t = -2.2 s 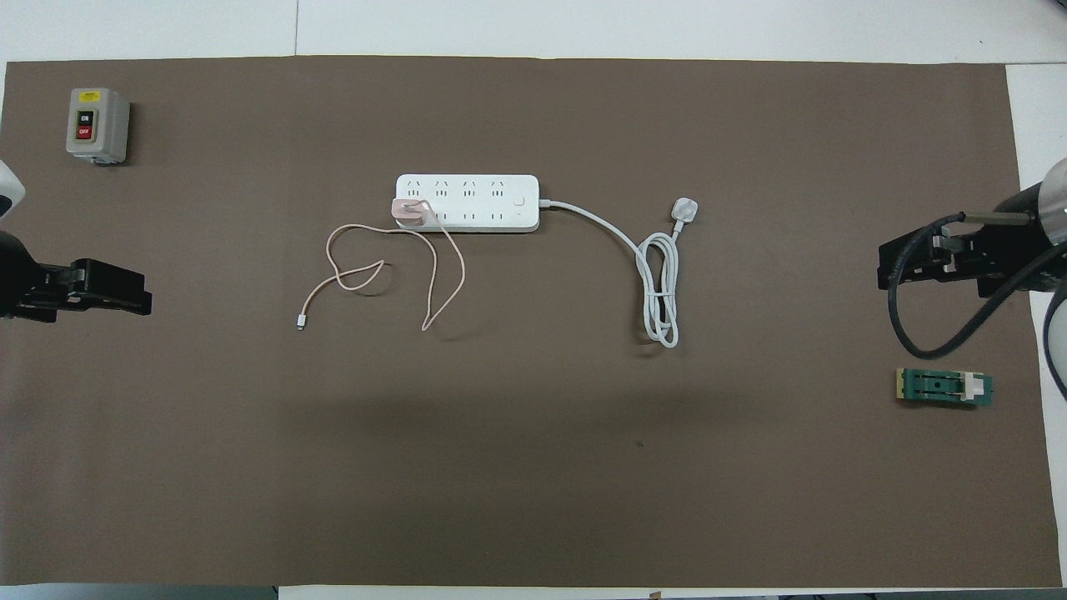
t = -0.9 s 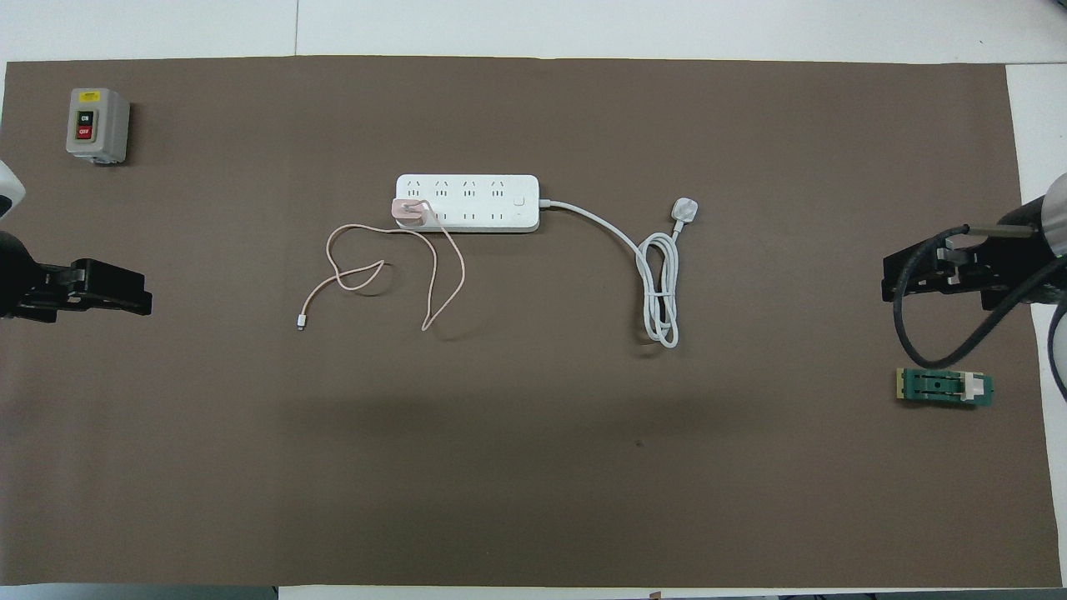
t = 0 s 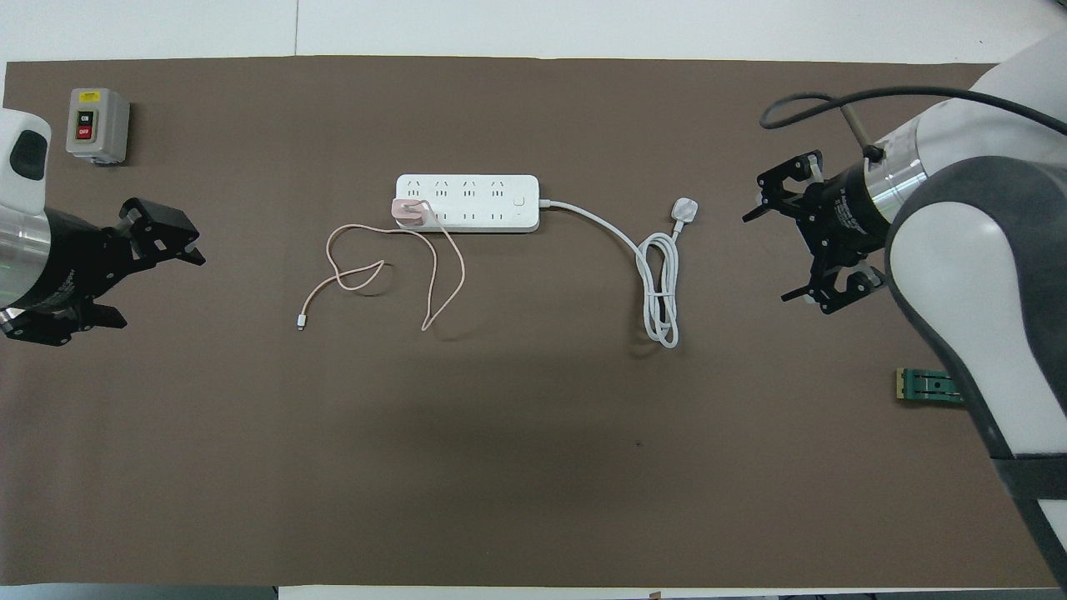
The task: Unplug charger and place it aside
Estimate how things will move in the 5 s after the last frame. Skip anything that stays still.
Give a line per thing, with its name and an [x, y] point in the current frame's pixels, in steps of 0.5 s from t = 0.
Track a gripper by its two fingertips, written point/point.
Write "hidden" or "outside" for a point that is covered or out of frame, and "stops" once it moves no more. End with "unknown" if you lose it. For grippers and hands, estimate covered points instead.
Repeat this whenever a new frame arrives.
robot's left gripper: [189, 259]/[114, 316] [305, 209]/[267, 279] [364, 164]/[354, 232] [383, 147]/[383, 208] [390, 157]/[390, 216] [398, 174]/[399, 231] [407, 184]/[406, 236] [414, 202]/[413, 222] stops
robot's right gripper: [794, 294]/[755, 223] [678, 265]/[670, 193] [630, 248]/[634, 183] [619, 246]/[625, 182] [615, 250]/[614, 186] [610, 267]/[602, 204] [611, 270]/[603, 207] [579, 281]/[568, 220] [568, 265]/[561, 208] [557, 245]/[555, 189] [532, 241]/[529, 184]

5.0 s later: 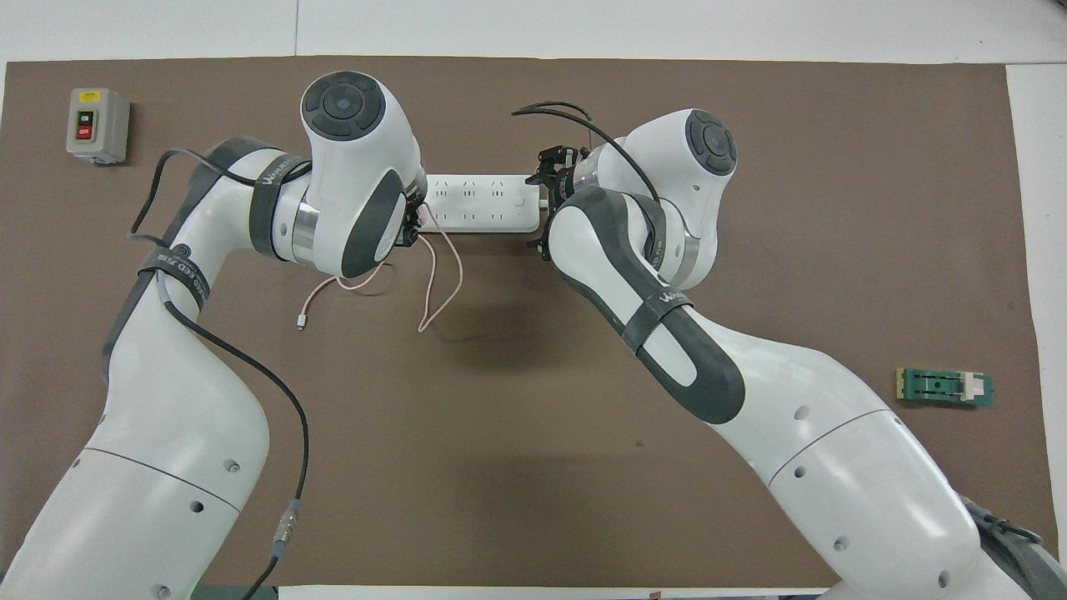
pink charger with cable: hidden hidden hidden hidden hidden hidden hidden hidden [368, 222] [354, 232] [307, 268]
robot's left gripper: [414, 202]/[413, 222] [414, 202]/[413, 222] [414, 202]/[412, 222] [414, 202]/[412, 222] [414, 202]/[412, 222] [414, 203]/[412, 222] [414, 203]/[412, 222] [413, 202]/[411, 221] [373, 213]/[367, 235] [373, 228]/[356, 244] [325, 264]/[302, 271]

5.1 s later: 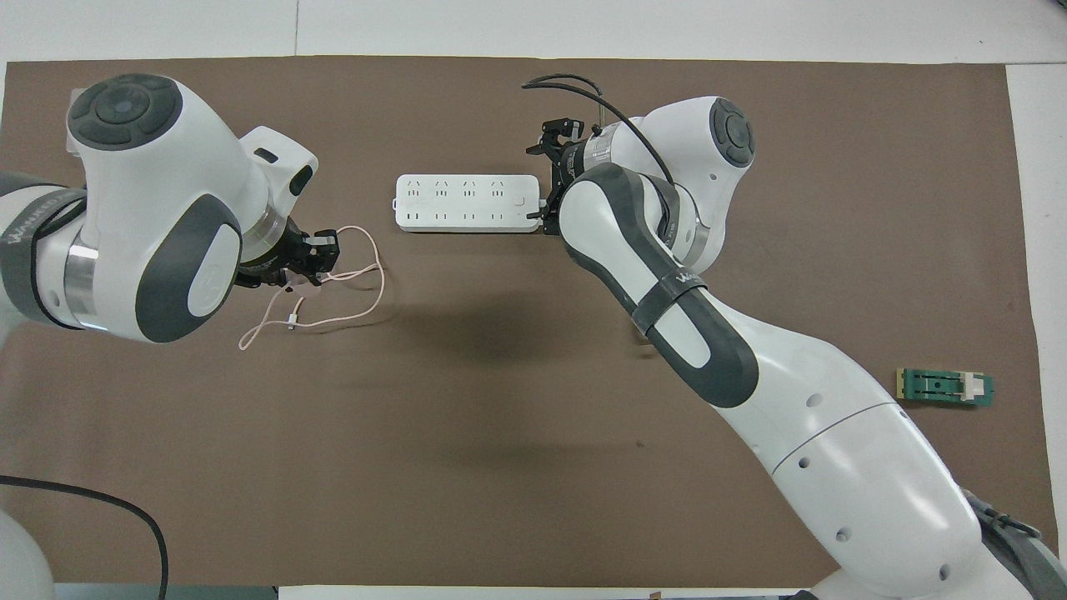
pink charger with cable: [298, 275] hidden hidden [227, 372] [221, 369] stops
robot's left gripper: [316, 273]/[293, 279] [291, 335]/[268, 337] [253, 358]/[232, 358] [253, 368]/[233, 368] [217, 370]/[158, 372] [186, 350]/[120, 353] [127, 343]/[48, 352] [110, 313]/[24, 323] [139, 273]/[53, 280] [162, 272]/[80, 275] [163, 271]/[82, 273]
robot's right gripper: [532, 215]/[531, 156] [596, 218]/[591, 155] [660, 234]/[638, 166] [790, 267]/[734, 211] [885, 264]/[808, 232] [961, 250]/[881, 249] [973, 291]/[889, 295] [987, 289]/[902, 292] [1001, 288]/[913, 292] stops

